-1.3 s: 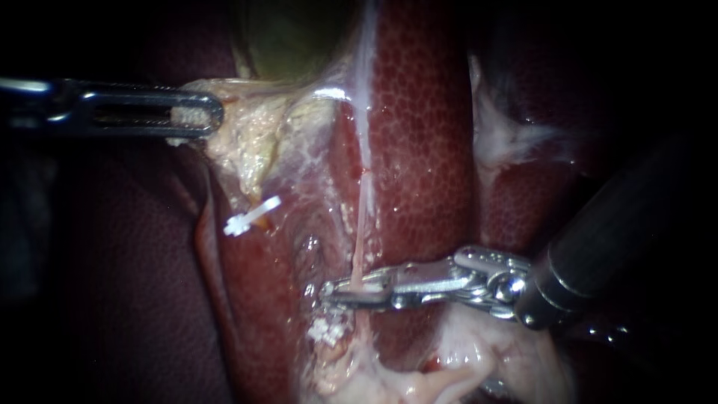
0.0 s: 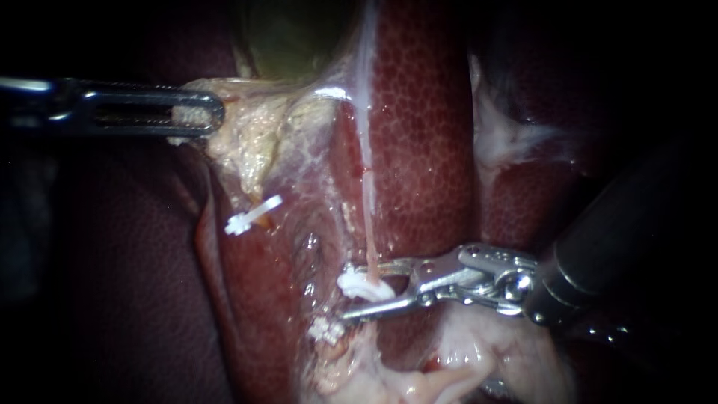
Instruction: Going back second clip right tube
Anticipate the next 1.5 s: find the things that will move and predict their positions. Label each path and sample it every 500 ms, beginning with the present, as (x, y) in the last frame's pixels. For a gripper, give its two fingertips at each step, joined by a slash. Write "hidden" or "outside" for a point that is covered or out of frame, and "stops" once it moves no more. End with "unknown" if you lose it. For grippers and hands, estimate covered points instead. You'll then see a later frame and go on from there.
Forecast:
left gripper: (224, 112)/(220, 119) (223, 112)/(219, 119) (222, 114)/(218, 121) (244, 125)/(239, 132)
right gripper: (346, 267)/(341, 318) (369, 259)/(362, 311) (401, 219)/(402, 280) (421, 200)/(424, 266)

